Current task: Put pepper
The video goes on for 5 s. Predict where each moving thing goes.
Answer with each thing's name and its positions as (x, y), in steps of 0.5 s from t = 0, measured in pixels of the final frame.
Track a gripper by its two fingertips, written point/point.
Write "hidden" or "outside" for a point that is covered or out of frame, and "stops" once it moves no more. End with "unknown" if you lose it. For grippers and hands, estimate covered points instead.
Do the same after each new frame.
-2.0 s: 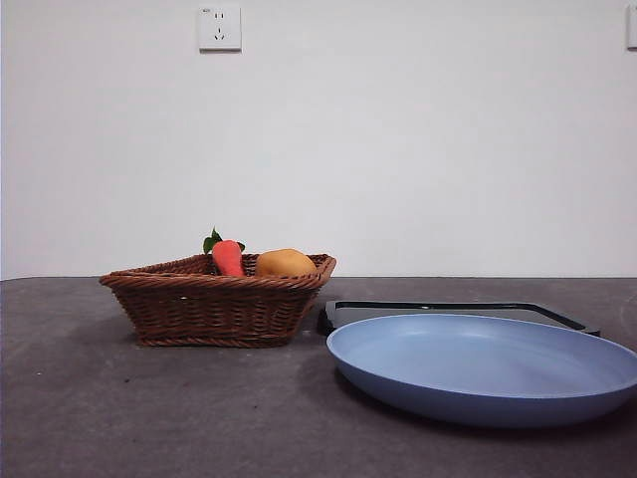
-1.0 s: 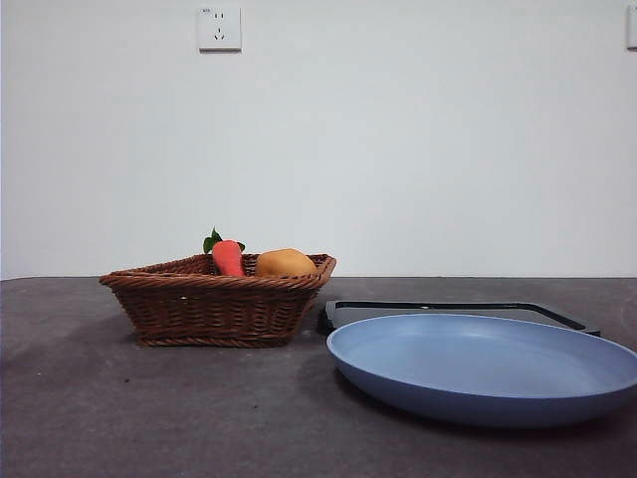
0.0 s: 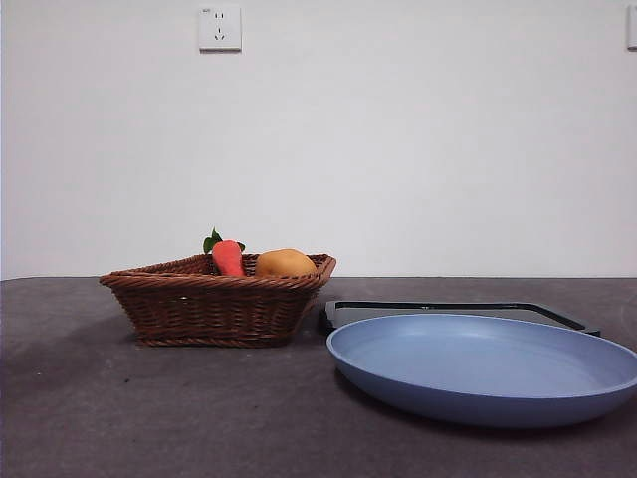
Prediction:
blue plate: (486, 369) (486, 369) (486, 369) (486, 369) (491, 361) (516, 210) (530, 148) (530, 148) (530, 148) (530, 148) (508, 209)
green pepper: hidden hidden hidden hidden hidden hidden hidden hidden hidden (230, 262) (271, 161)
left gripper: outside outside outside outside outside (112, 105)/(156, 79) (191, 232)/(231, 232) (201, 288)/(234, 288) (202, 305)/(227, 307) (209, 281)/(225, 287) (251, 167)/(269, 174)
right gripper: outside outside (584, 242)/(635, 245) (583, 344)/(615, 344) (589, 343)/(604, 350) (623, 199)/(635, 207) outside outside outside outside (609, 223)/(619, 233)

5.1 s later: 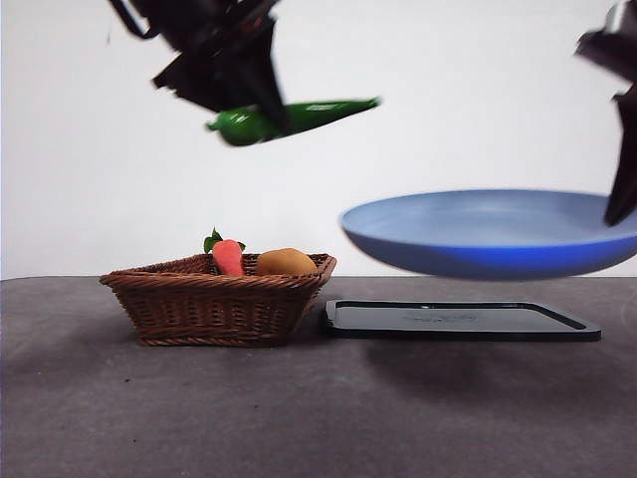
blue plate: (499, 234) (462, 246) (437, 240) (431, 237) (458, 199) (452, 282) (456, 303) stops
green pepper: (289, 119) (355, 157) (397, 210) (406, 219) (446, 190) (448, 278) (448, 297) stops
left gripper: (267, 125)/(288, 132) (326, 158)/(351, 163) (363, 205)/(390, 211) (345, 125)/(382, 105) outside outside outside outside outside outside outside
right gripper: (609, 223)/(619, 233) (570, 239)/(580, 246) (546, 237)/(555, 243) (540, 235)/(549, 242) (546, 197)/(556, 204) (531, 281)/(539, 287) (534, 297)/(548, 305) (537, 221)/(575, 239) (564, 15)/(606, 36) outside outside

